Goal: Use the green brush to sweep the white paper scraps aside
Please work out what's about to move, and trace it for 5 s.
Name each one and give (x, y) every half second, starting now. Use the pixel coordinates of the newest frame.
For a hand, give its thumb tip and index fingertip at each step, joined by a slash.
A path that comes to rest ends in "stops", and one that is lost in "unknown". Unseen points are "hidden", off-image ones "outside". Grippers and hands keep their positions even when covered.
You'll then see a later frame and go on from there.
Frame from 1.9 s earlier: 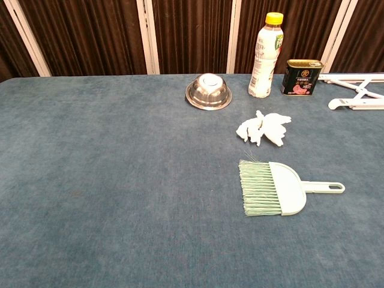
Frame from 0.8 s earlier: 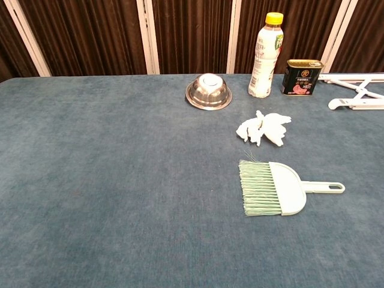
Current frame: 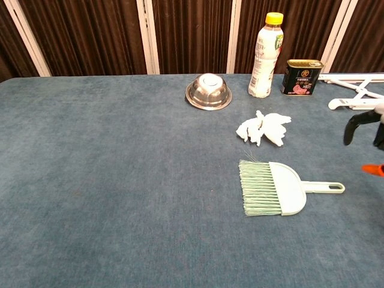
green hand brush: (283, 188) (283, 188) (283, 188) (283, 188) (283, 188) (278, 174) (276, 138) (268, 127) (307, 112) (355, 74) (317, 82)
crumpled white paper scrap: (251, 128) (251, 128) (251, 128) (251, 128) (251, 128) (251, 128) (251, 128) hidden (271, 121) (275, 122) (276, 122)
elongated white paper scrap: (275, 127) (275, 127) (275, 127) (275, 127) (275, 127) (275, 127) hidden (275, 127) hidden (316, 118) (316, 118)
right robot hand: (362, 168)/(347, 143) (335, 190)/(325, 170) (325, 190)/(317, 172) (324, 195)/(316, 177) (321, 194)/(315, 180) (317, 170)/(312, 159) (316, 130)/(312, 120) (302, 119)/(300, 109) (342, 101)/(338, 92) outside outside

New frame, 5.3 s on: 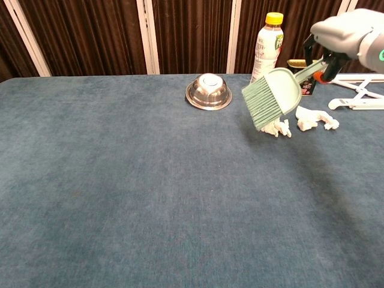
green hand brush: (281, 94) (300, 102) (351, 82) (353, 70) (305, 98) (322, 104) (364, 83) (366, 102) (347, 148) (341, 177) (345, 188)
crumpled white paper scrap: (276, 122) (286, 121) (298, 119) (292, 123) (287, 129) (303, 124) (317, 122) stops
elongated white paper scrap: (315, 118) (315, 118) (317, 119) (319, 119) (319, 119) (319, 116) (324, 112) (327, 111) stops
right robot hand: (314, 74)/(310, 65) (333, 88)/(329, 79) (367, 83)/(362, 73) outside (339, 73)/(332, 64) (356, 82)/(350, 73) outside outside outside (383, 157)/(379, 145) outside

